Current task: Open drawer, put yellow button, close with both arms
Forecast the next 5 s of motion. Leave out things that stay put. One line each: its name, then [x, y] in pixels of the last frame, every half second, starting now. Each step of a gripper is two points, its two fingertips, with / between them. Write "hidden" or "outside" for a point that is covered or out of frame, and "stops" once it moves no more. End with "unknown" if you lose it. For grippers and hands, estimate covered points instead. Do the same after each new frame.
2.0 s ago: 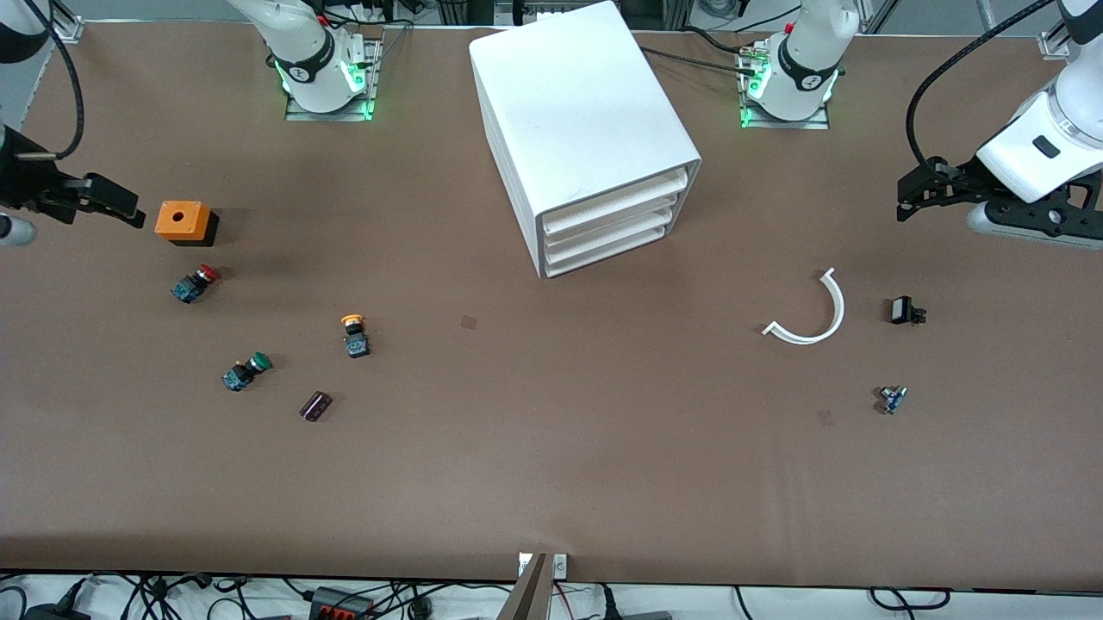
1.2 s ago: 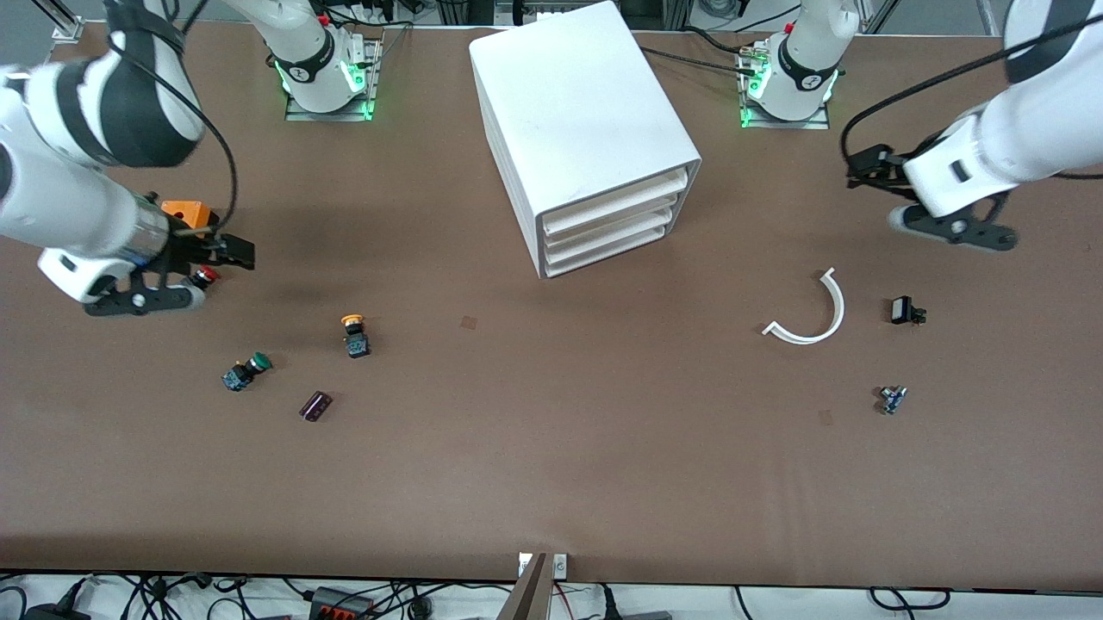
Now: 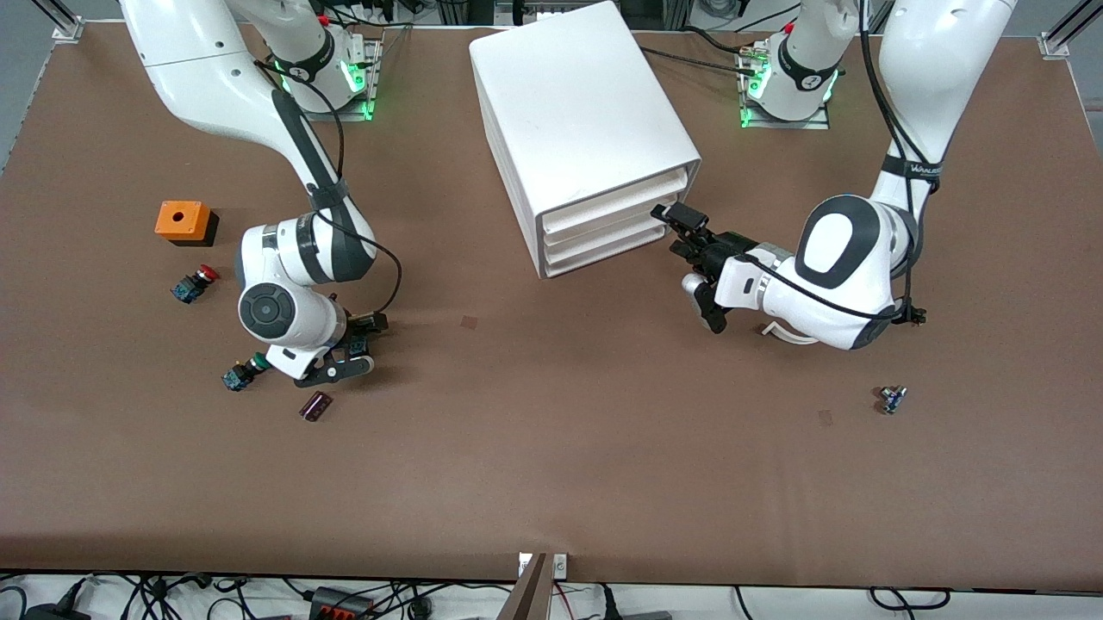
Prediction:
yellow push button: [355, 336] [355, 336] [355, 338] [355, 352] [379, 375] [435, 371] [491, 337] [542, 305] [587, 280] [614, 270] [621, 263]
white drawer: [615, 198] [615, 198] [615, 198] [615, 198] [615, 198] [619, 206] [627, 221] [633, 233] stops
robot's left gripper: [654, 211]/[671, 244] [646, 203]/[656, 231] [645, 200]/[654, 225] [644, 192]/[648, 212] [638, 189]/[638, 196] [637, 197]/[638, 203] [664, 241]/[665, 247] [687, 259]/[694, 280] [748, 251]/[785, 277] [794, 248]/[855, 266] [815, 281]/[880, 293]
robot's right gripper: [333, 339]/[377, 328] [334, 337]/[376, 328] [347, 335]/[366, 331] [343, 362]/[363, 358] [356, 390]/[380, 382] [423, 367]/[446, 356] [474, 338]/[498, 328] [526, 308]/[550, 296] [575, 276]/[599, 266] [598, 270]/[621, 262] [604, 258]/[627, 251]

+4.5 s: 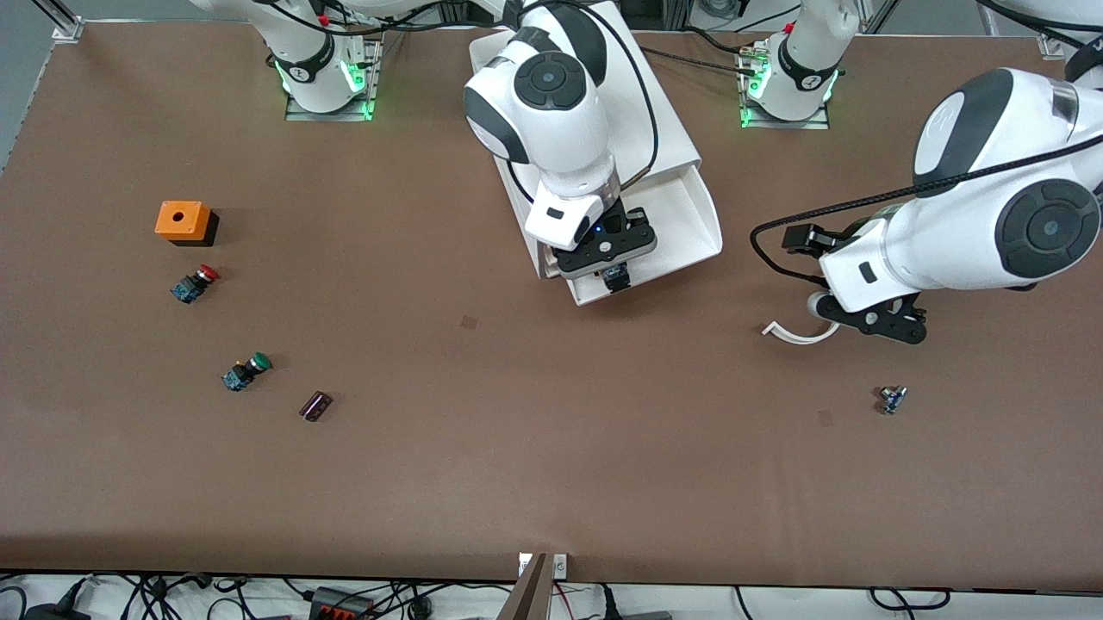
yellow push button: [614, 270] [620, 263] [624, 253] [624, 252] [623, 247] [622, 246] [622, 246] [620, 243] [613, 228] [600, 200] hidden
white drawer: [634, 236] [634, 236] [634, 236] [634, 236] [634, 236] [634, 236] [634, 236] [633, 234] [628, 225] [621, 209] [615, 200]
robot's left gripper: [791, 247]/[851, 265] [814, 280]/[879, 292] [816, 282]/[881, 293] [815, 282]/[880, 293] [816, 287]/[881, 298] [770, 319]/[833, 318] [652, 339]/[705, 332] [621, 311]/[670, 301] [613, 270]/[663, 261] [601, 242]/[649, 232] [595, 224]/[643, 215]
robot's right gripper: [597, 270]/[621, 262] [604, 259]/[626, 252] [607, 247]/[629, 240] [592, 247]/[644, 231] [524, 275]/[584, 267] [363, 346]/[423, 348] [226, 366]/[282, 372] [137, 348]/[194, 359] [57, 305]/[121, 311] [32, 262]/[100, 269] [37, 254]/[104, 260]

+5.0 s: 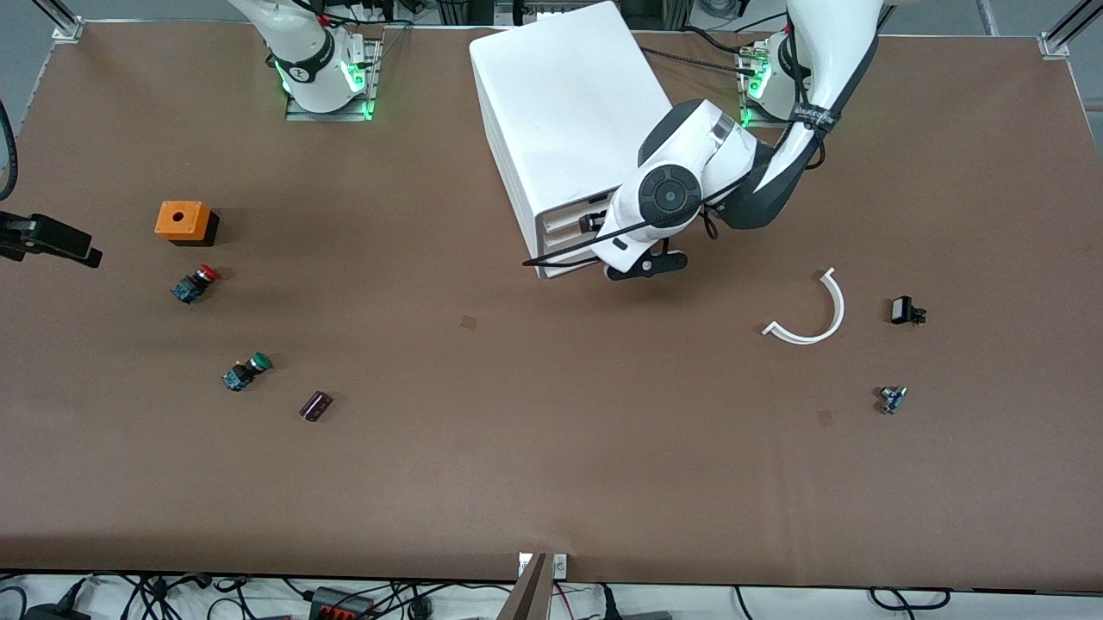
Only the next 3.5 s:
robot's left gripper: [595, 224]/[643, 216] [592, 220]/[640, 212] [640, 265]/[692, 258] [740, 297]/[800, 299] [864, 267]/[932, 280] [875, 232]/[944, 246] stops
robot's right gripper: [35, 255]/[102, 261] [53, 246]/[118, 252] [54, 241]/[120, 247] [53, 240]/[120, 245] [57, 237]/[123, 242] [53, 234]/[120, 239] [62, 235]/[127, 239] [65, 235]/[130, 240]

